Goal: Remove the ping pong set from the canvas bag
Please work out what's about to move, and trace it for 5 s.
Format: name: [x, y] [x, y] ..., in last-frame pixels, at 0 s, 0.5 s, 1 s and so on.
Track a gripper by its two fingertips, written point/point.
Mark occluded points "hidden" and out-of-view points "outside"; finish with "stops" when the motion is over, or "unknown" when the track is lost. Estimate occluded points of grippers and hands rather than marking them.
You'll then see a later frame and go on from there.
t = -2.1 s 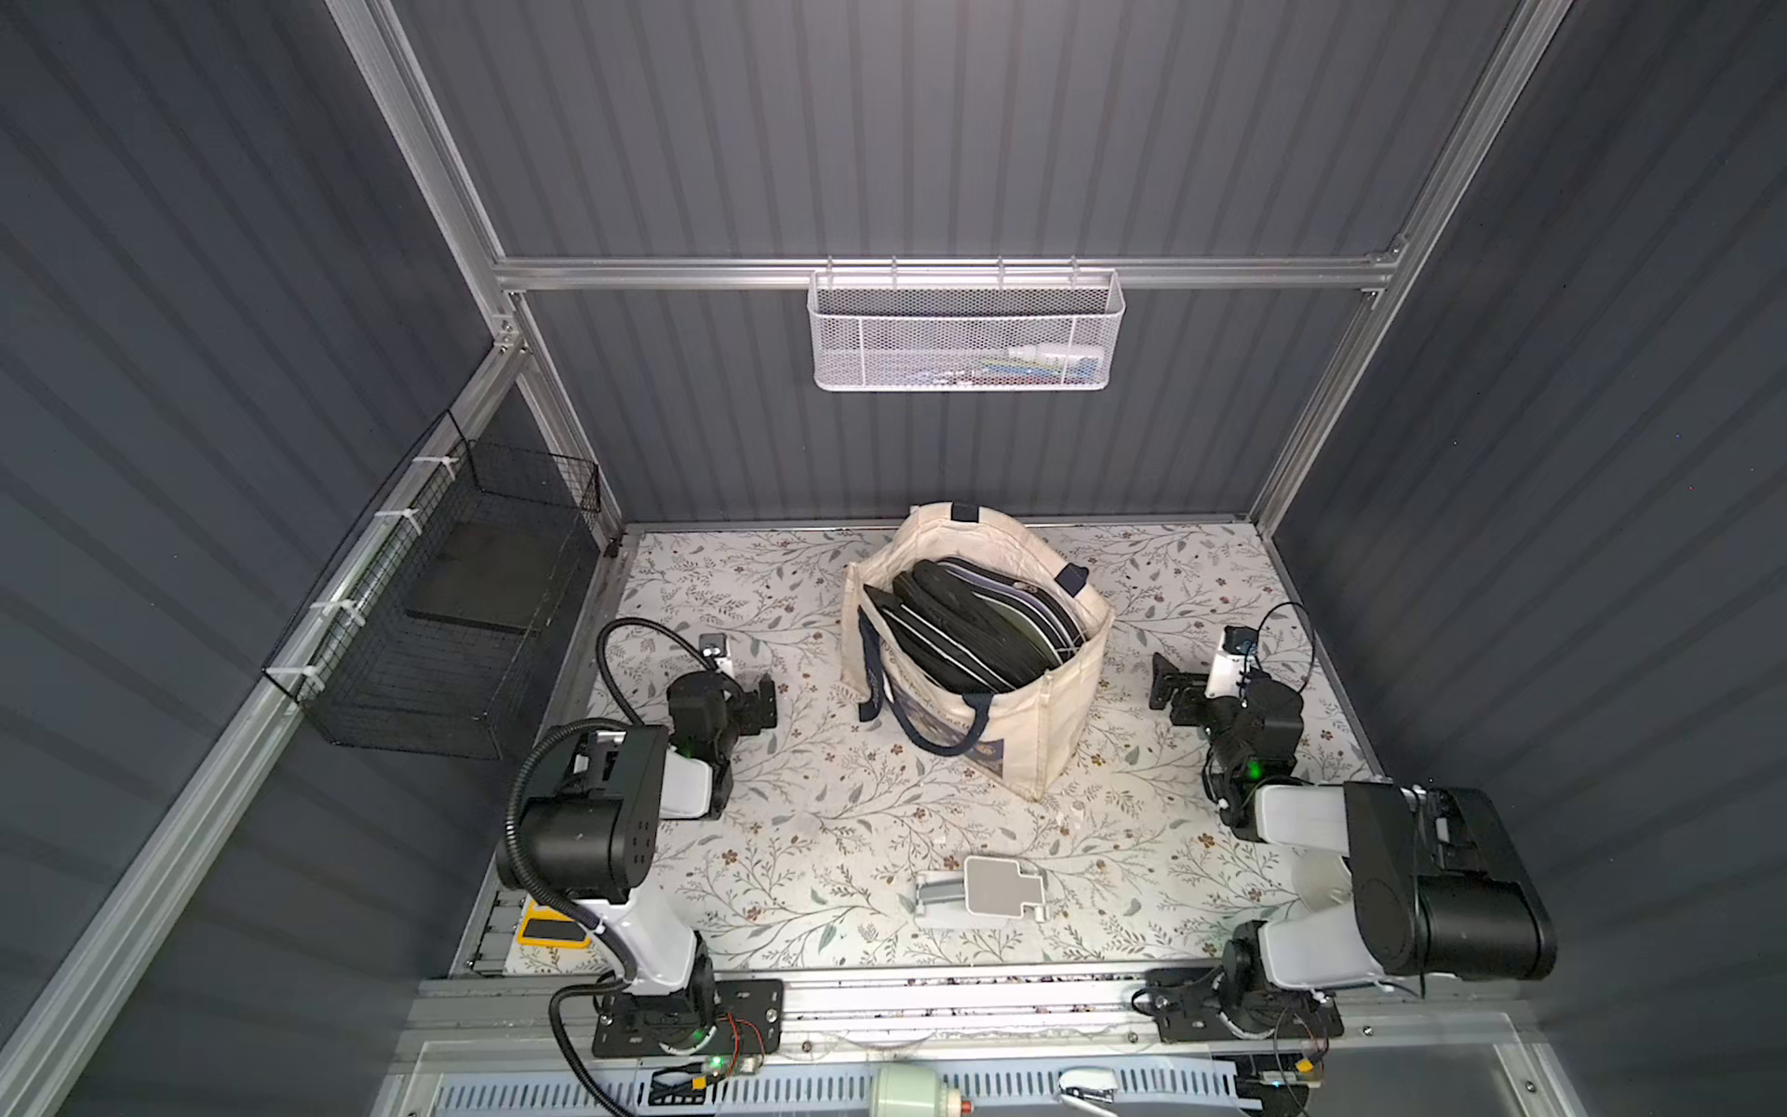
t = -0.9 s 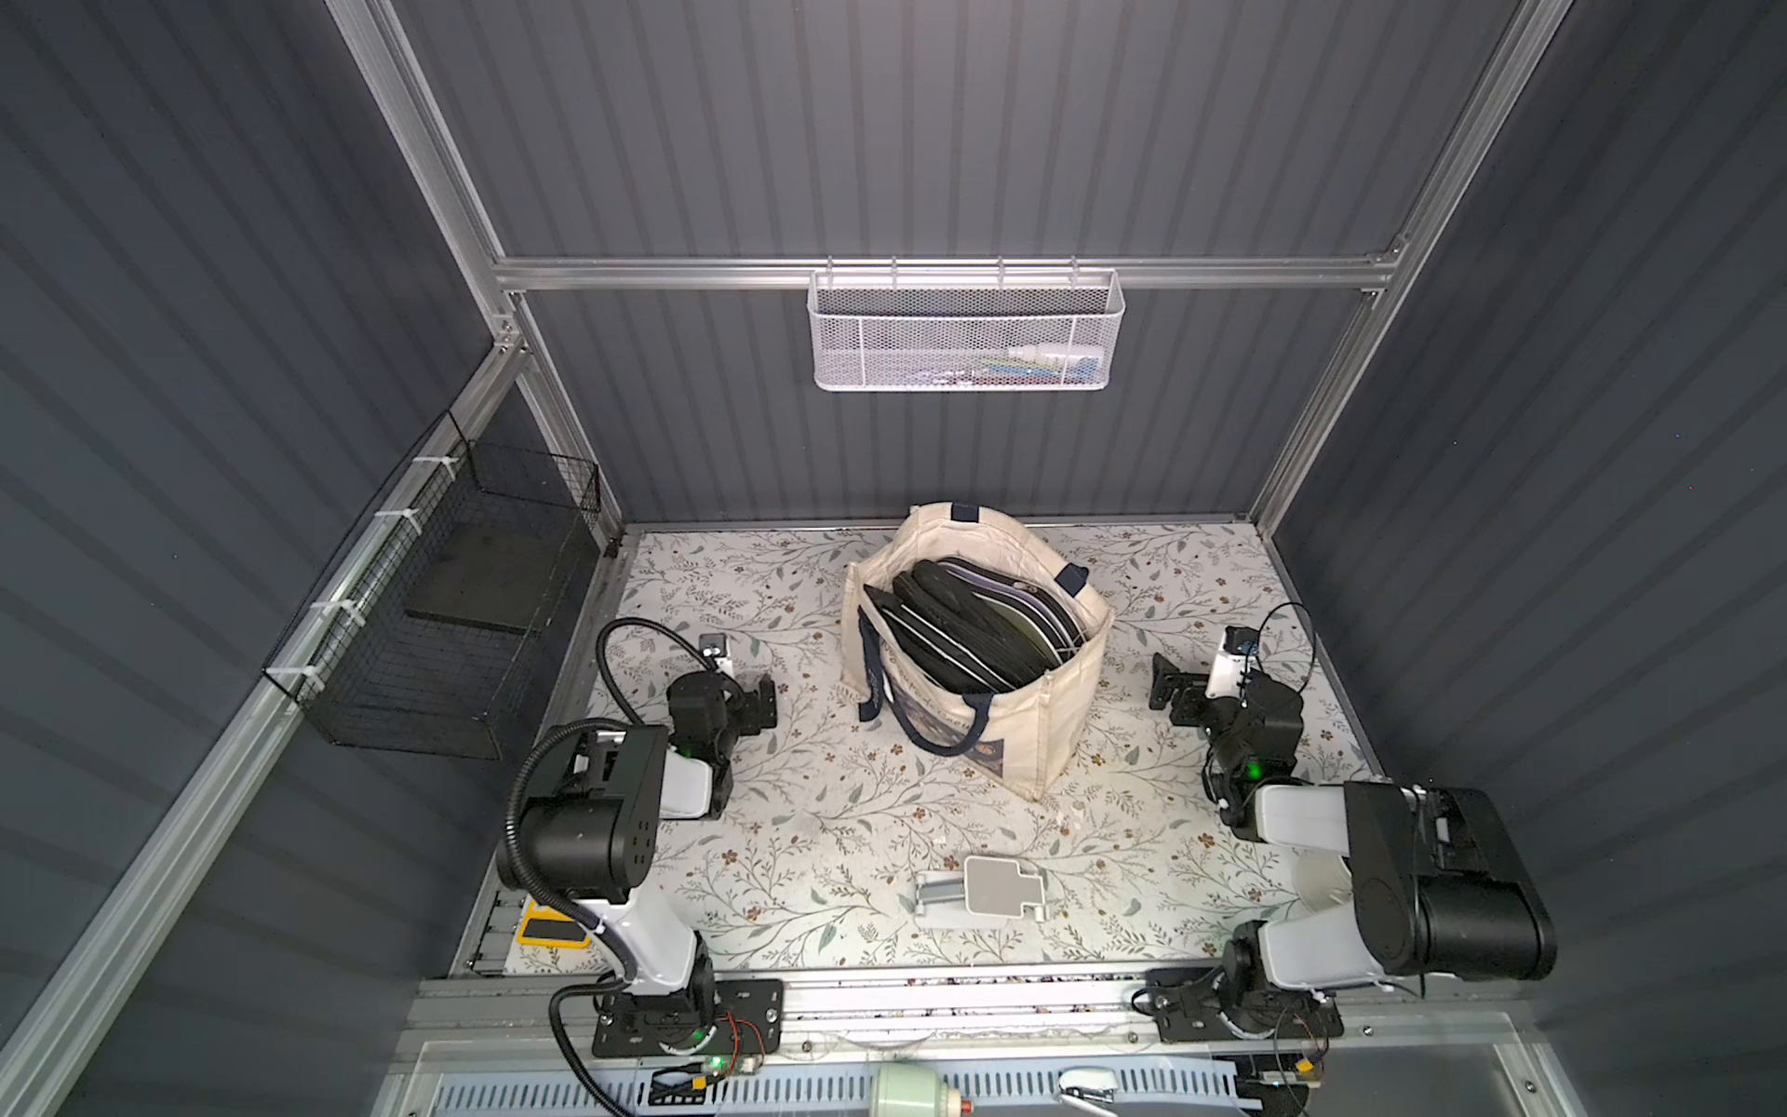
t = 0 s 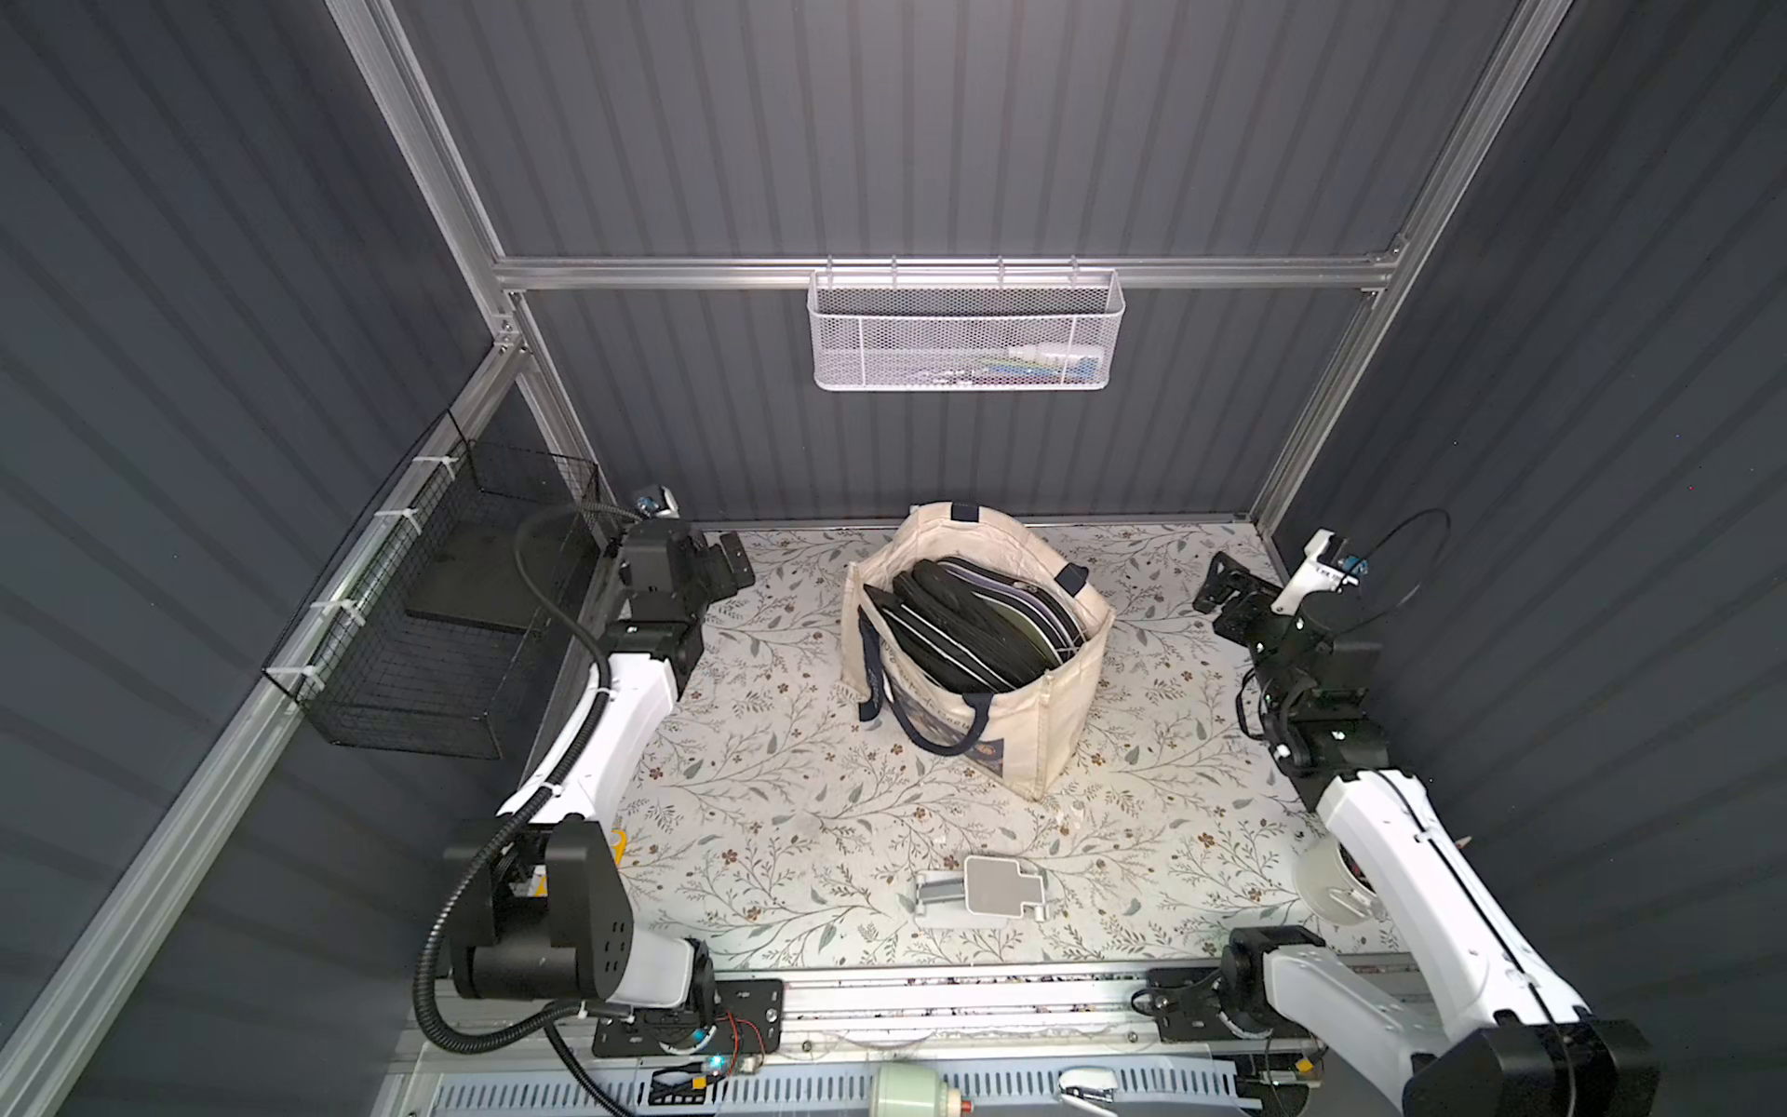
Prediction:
cream canvas tote bag: [977, 648] [977, 648] [977, 648] [977, 648] [977, 648] [961, 645] [940, 640] [875, 624] stops
robot's left gripper: [666, 563]/[735, 542] [808, 508]/[872, 514] [839, 545]/[899, 563] [818, 507]/[886, 524] [864, 546]/[925, 569] [881, 560]/[882, 560] [839, 561]/[842, 561] [741, 557]/[745, 557] [742, 567]/[746, 567] [751, 574]/[755, 573] [755, 590]/[758, 589]
robot's right gripper: [1218, 559]/[1286, 587] [1111, 600]/[1182, 620] [1073, 648]/[1143, 668] [1058, 632]/[1127, 652] [1048, 636]/[1116, 657] [1032, 636]/[1098, 659] [1058, 651]/[1059, 652] [970, 609]/[971, 609] [952, 600]/[1019, 595] [870, 601]/[924, 562] [868, 621]/[922, 583]

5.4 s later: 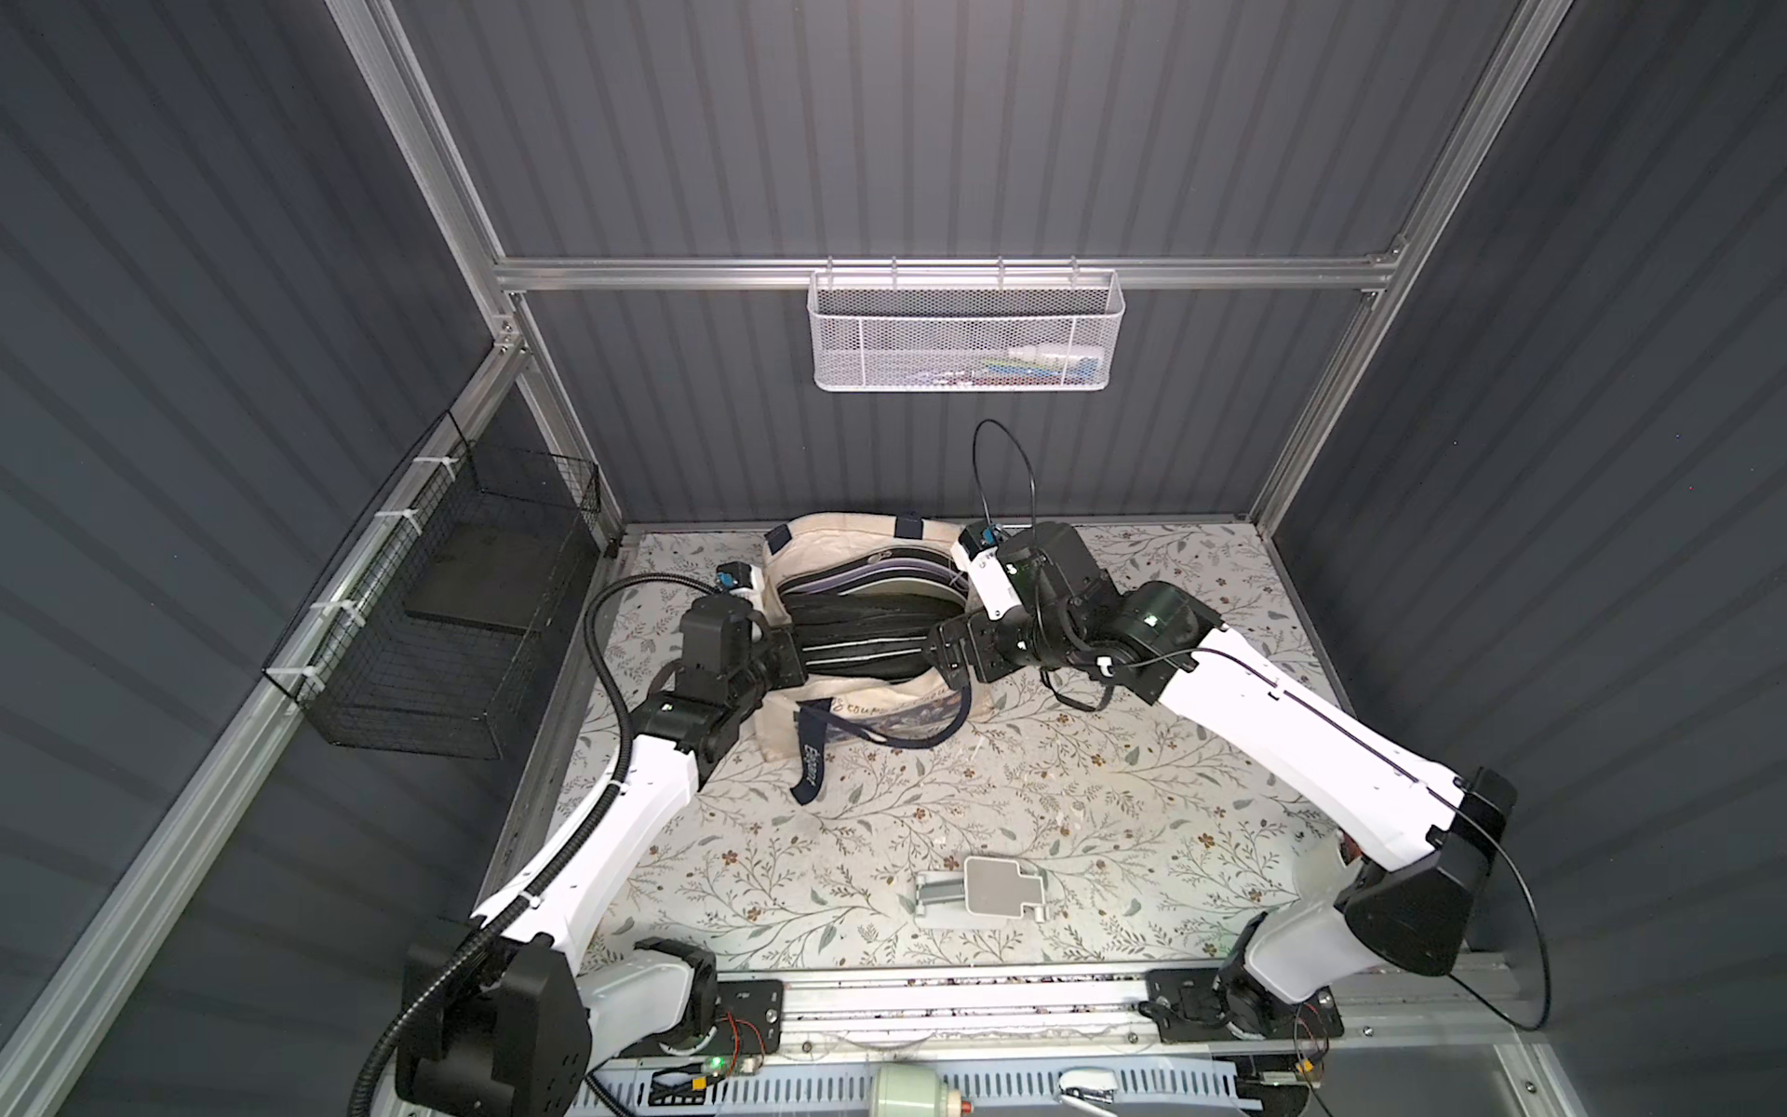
robot's left gripper: [797, 636]/[800, 636] [773, 632]/[839, 628] [726, 541]/[803, 536] [763, 516]/[822, 523] [776, 534]/[777, 534] [772, 610]/[773, 610] [759, 607]/[827, 603] [772, 491]/[841, 495] [825, 492]/[879, 507] [841, 506]/[843, 507] [755, 562]/[758, 562]
robot's right gripper: [922, 647]/[984, 620] [927, 661]/[991, 647] [931, 659]/[996, 653] [927, 655]/[991, 653] [961, 630]/[964, 630] [917, 548]/[949, 549] [924, 577]/[989, 572] [917, 646]/[980, 644] [911, 643]/[972, 645] [922, 655]/[929, 655] [947, 559]/[953, 560]

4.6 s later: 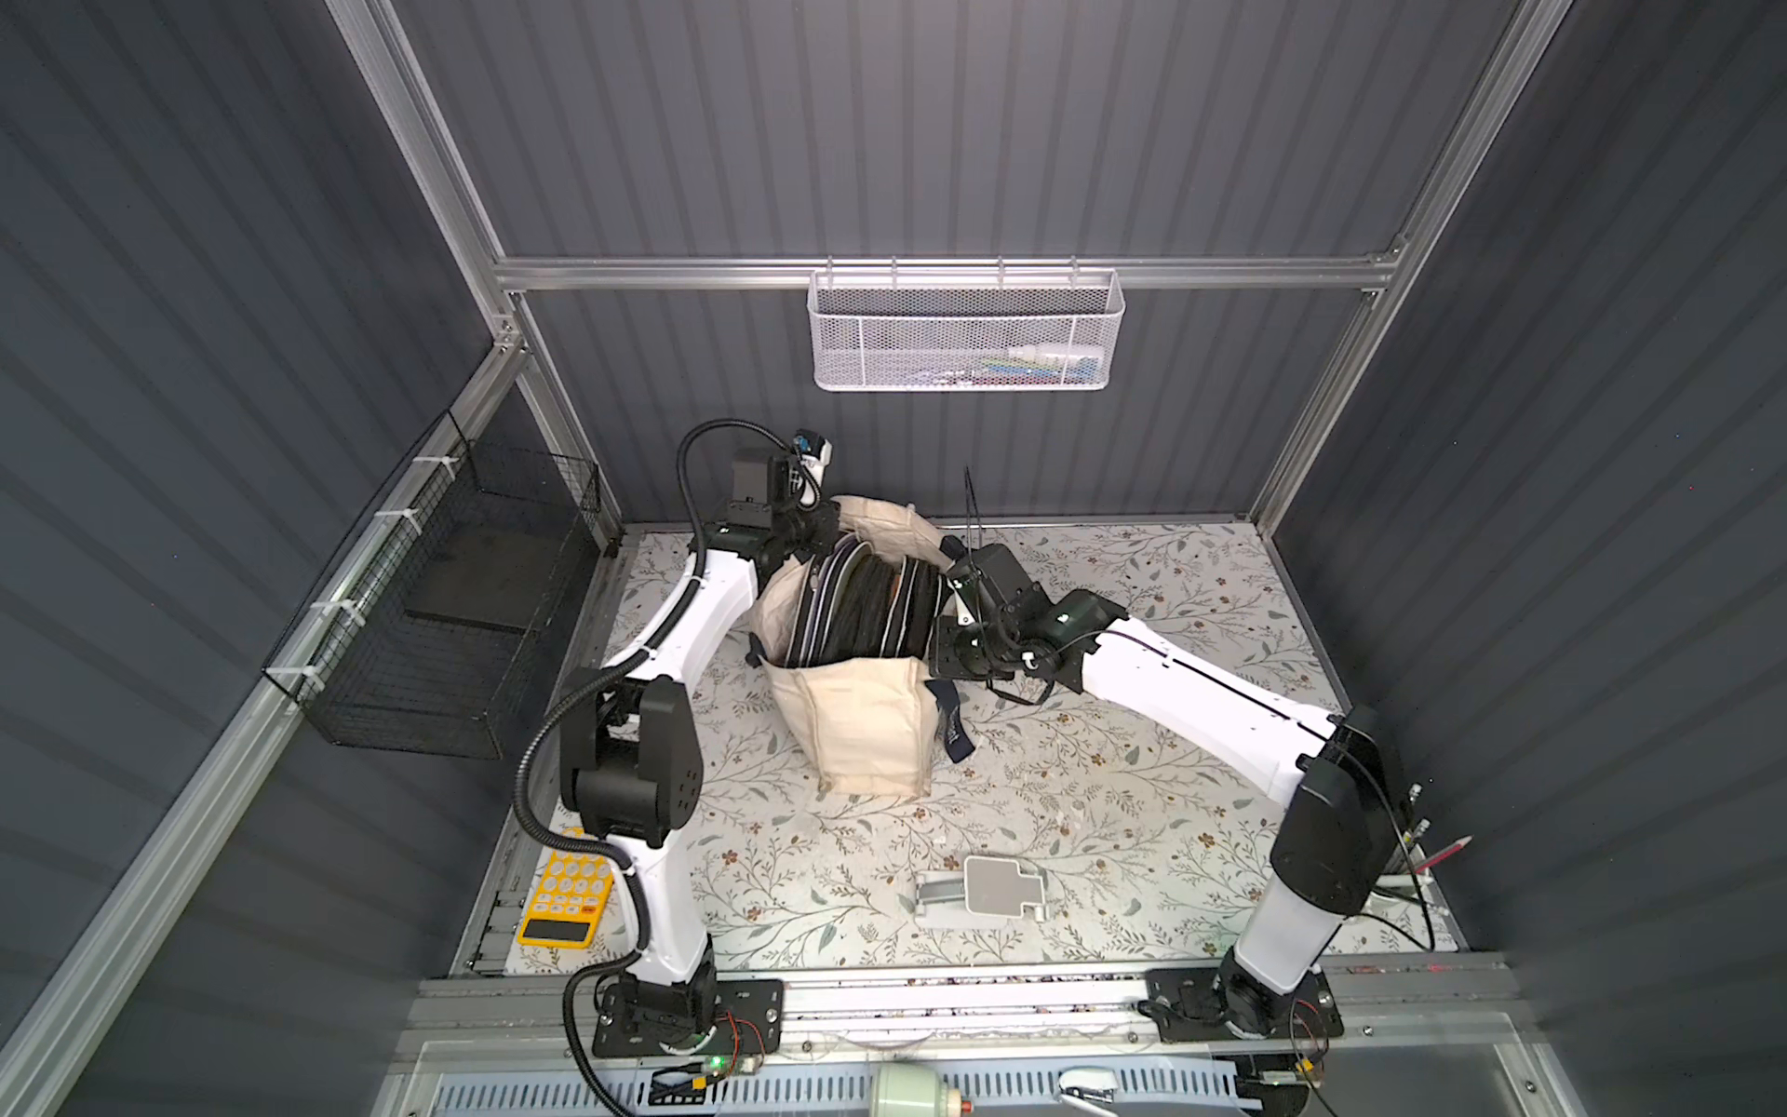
purple paddle case: hidden hidden [821, 662] [812, 660] [808, 659] [807, 659] [807, 659] [807, 659] [807, 654] [807, 631] [815, 617]
robot's left gripper: [827, 510]/[830, 510] [748, 581]/[751, 581] [726, 630]/[781, 619] [690, 572]/[768, 559] [715, 568]/[776, 561] [747, 571]/[758, 570] [746, 571]/[754, 570] [746, 574]/[752, 573] [746, 574]/[750, 573] [734, 573]/[738, 572] [727, 574]/[730, 573]
robot's right gripper: [927, 651]/[930, 651] [939, 544]/[946, 545] [910, 537]/[960, 533] [875, 594]/[917, 569] [808, 671]/[839, 641] [781, 655]/[806, 631] [774, 648]/[793, 630] [773, 636]/[788, 623] [784, 624]/[786, 622] [813, 606]/[815, 603] [846, 586]/[849, 584]

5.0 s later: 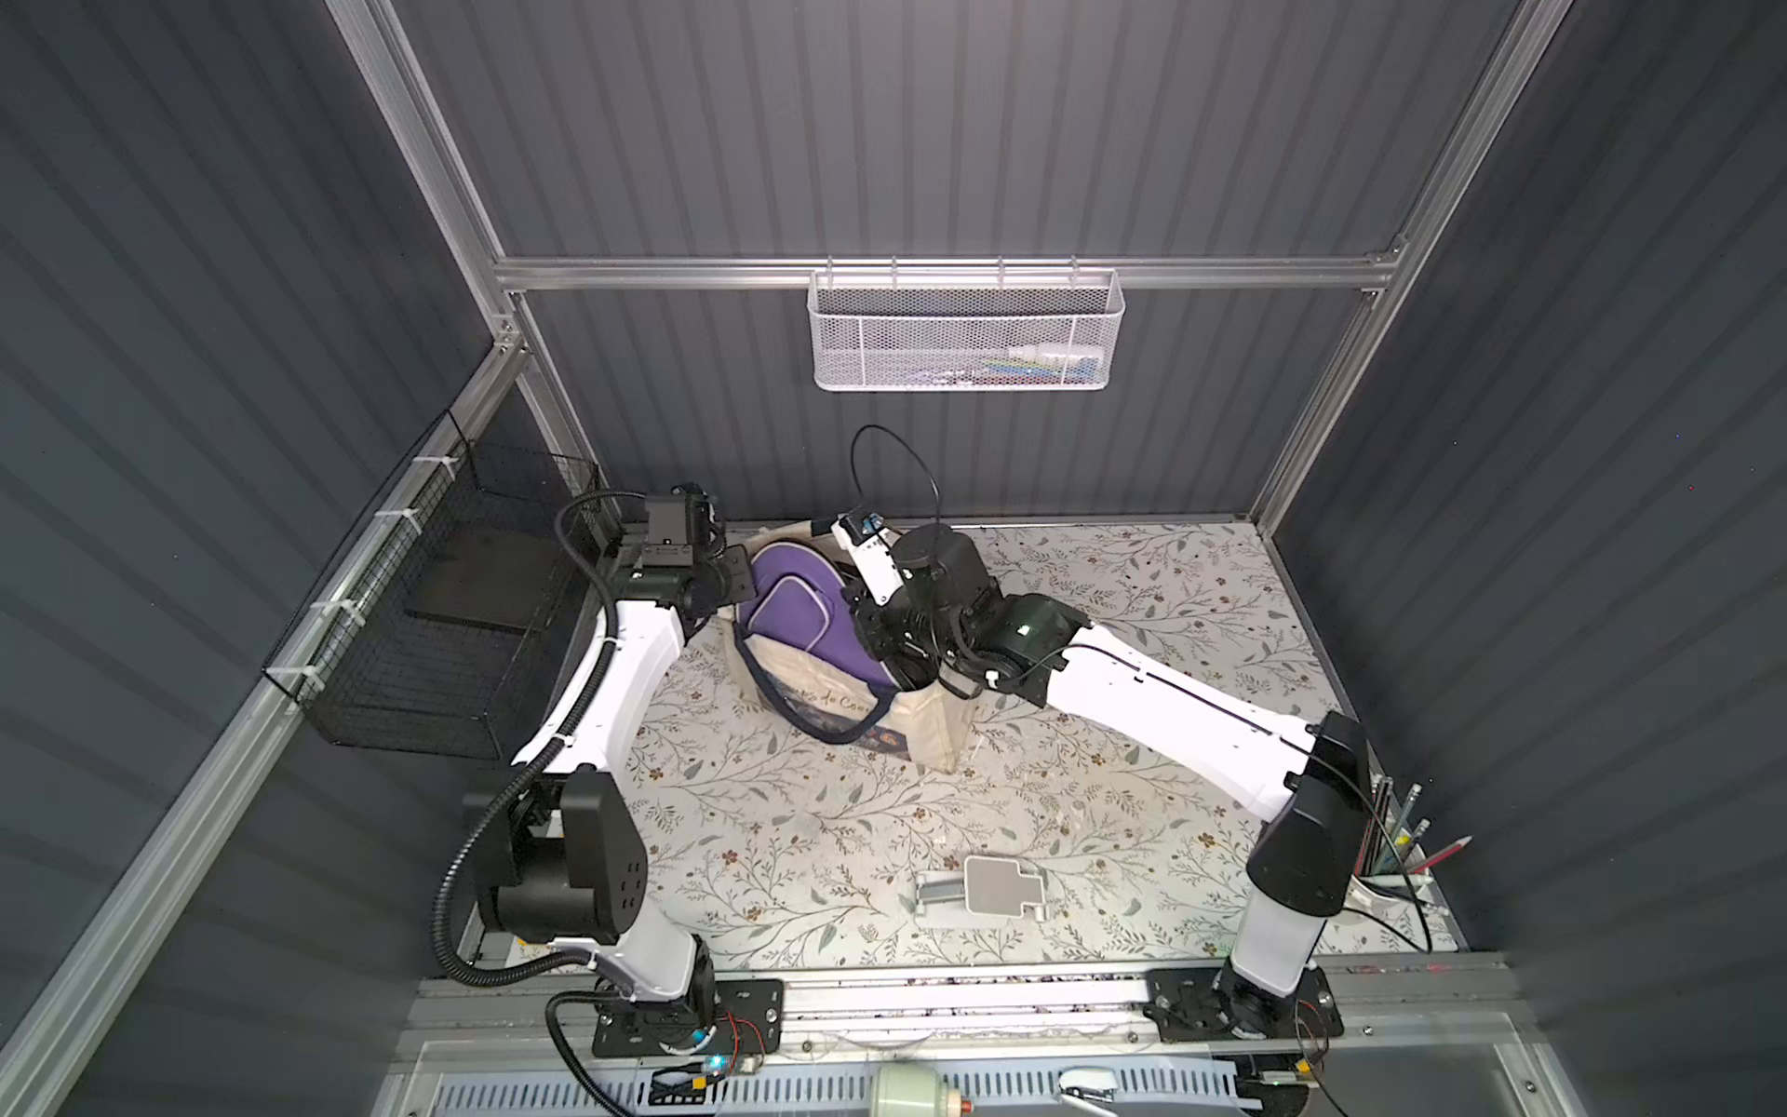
purple paddle case: [815, 617] [829, 600] [853, 569] [882, 530] [967, 505] [1032, 526] [1025, 552] [991, 550] [994, 571] [994, 580] [991, 589]
robot's left gripper: [727, 574]/[730, 573] [722, 579]/[725, 578] [720, 579]/[723, 578] [720, 579]/[723, 578] [719, 579]/[722, 578] [715, 583]/[718, 583] [706, 584]/[709, 583] [706, 584]/[709, 583] [706, 584]/[709, 583] [706, 584]/[709, 583] [686, 587]/[724, 575]
robot's right gripper: [846, 586]/[849, 584] [886, 566]/[889, 565] [891, 527]/[894, 525] [911, 479]/[915, 477] [1014, 420]/[1018, 419] [1076, 475]/[1080, 475] [1053, 496]/[1056, 496] [1016, 490]/[1018, 491] [1038, 529]/[1040, 530] [1041, 543]/[1044, 545] [1032, 549]/[1074, 568]

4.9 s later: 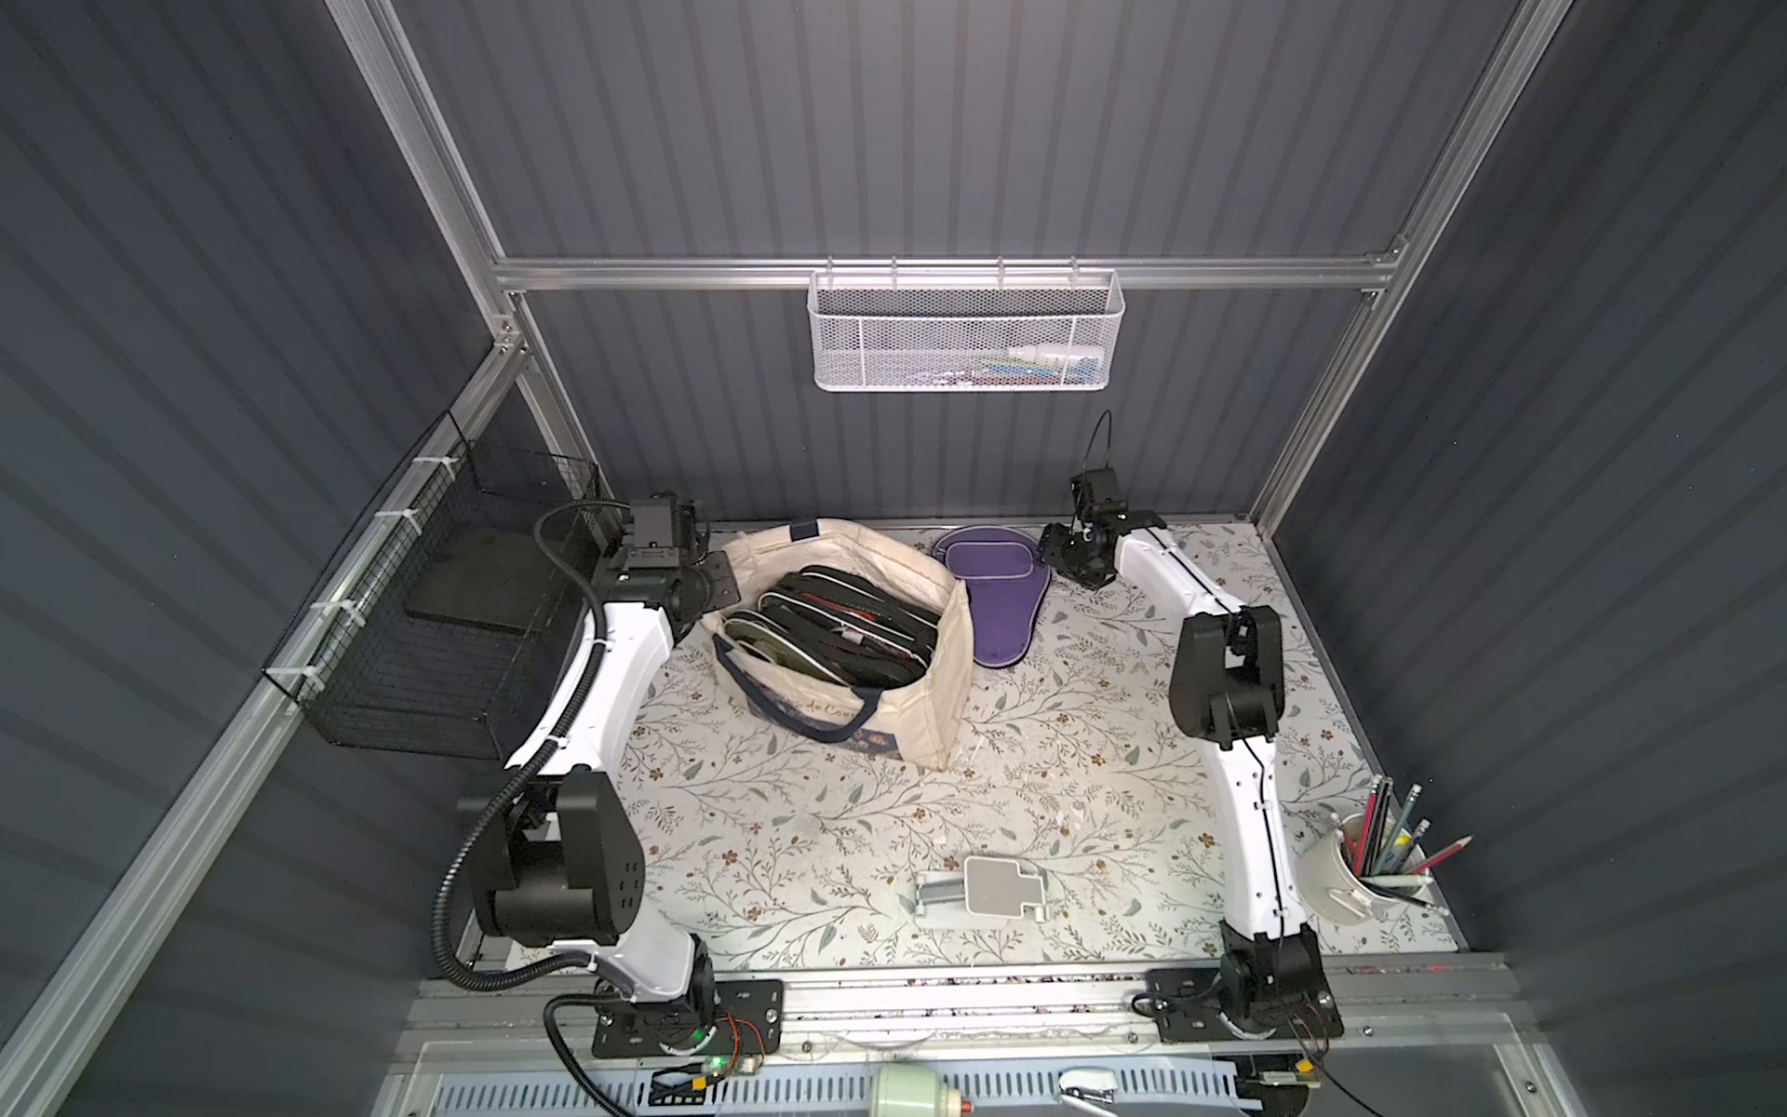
robot's left gripper: [703, 585]/[714, 581] [679, 583]/[745, 561] [698, 598]/[742, 584] [724, 587]/[726, 586] [724, 605]/[726, 605] stops
robot's right gripper: [1032, 550]/[1065, 565] [1028, 507]/[1084, 521] [913, 575]/[970, 545] [808, 665]/[850, 619] [778, 654]/[814, 614] [755, 667]/[784, 633] [757, 640]/[780, 616] [763, 646]/[776, 632] [769, 639]/[771, 638] [787, 635]/[789, 633] [800, 619]/[802, 617]

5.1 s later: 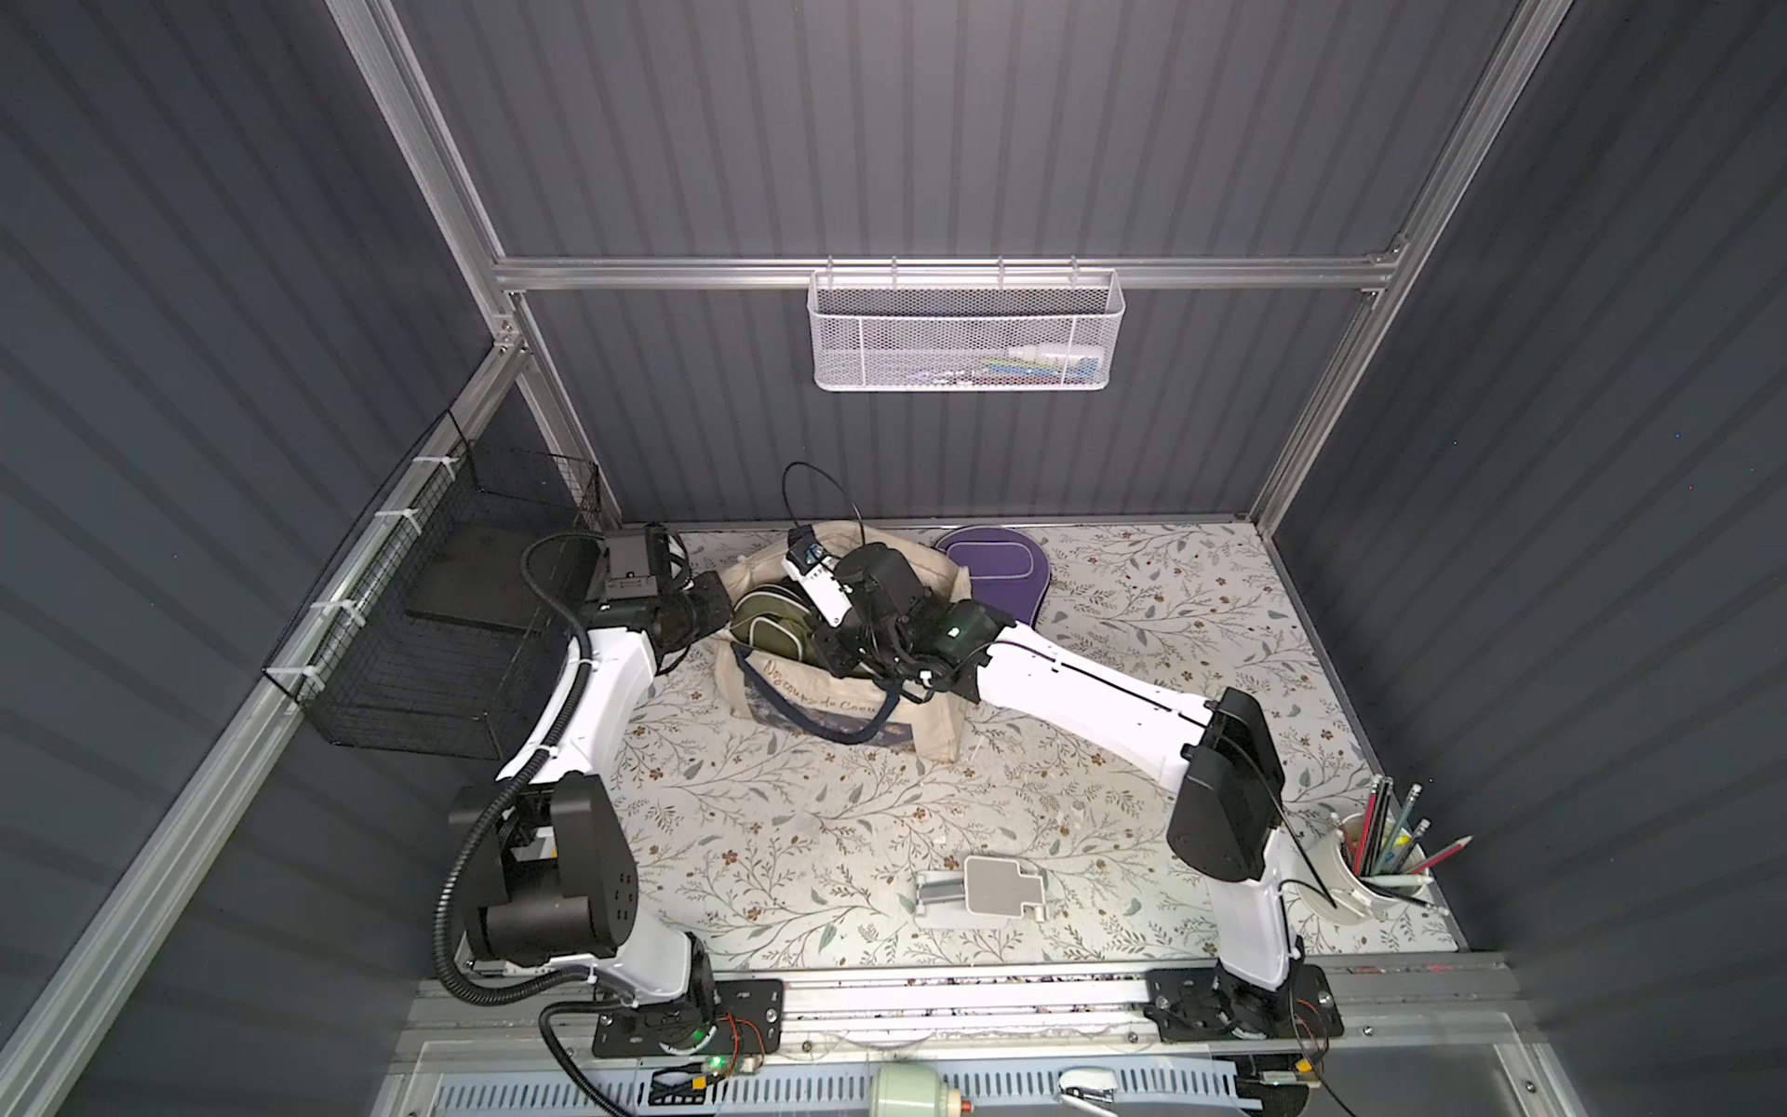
olive green paddle case: [804, 637] [802, 642] [801, 645] [801, 645] [801, 645] [801, 643] [826, 602] [868, 547] [952, 535] [1032, 532] [1053, 536]
robot's right gripper: [805, 613]/[807, 611] [807, 614]/[809, 612] [772, 628]/[810, 590] [769, 651]/[793, 617] [771, 648]/[786, 626] [780, 640]/[782, 638] [806, 568]/[808, 566] [870, 490]/[872, 487] [975, 491]/[978, 490] [1072, 489]/[1075, 489] [1083, 491]/[1085, 492]

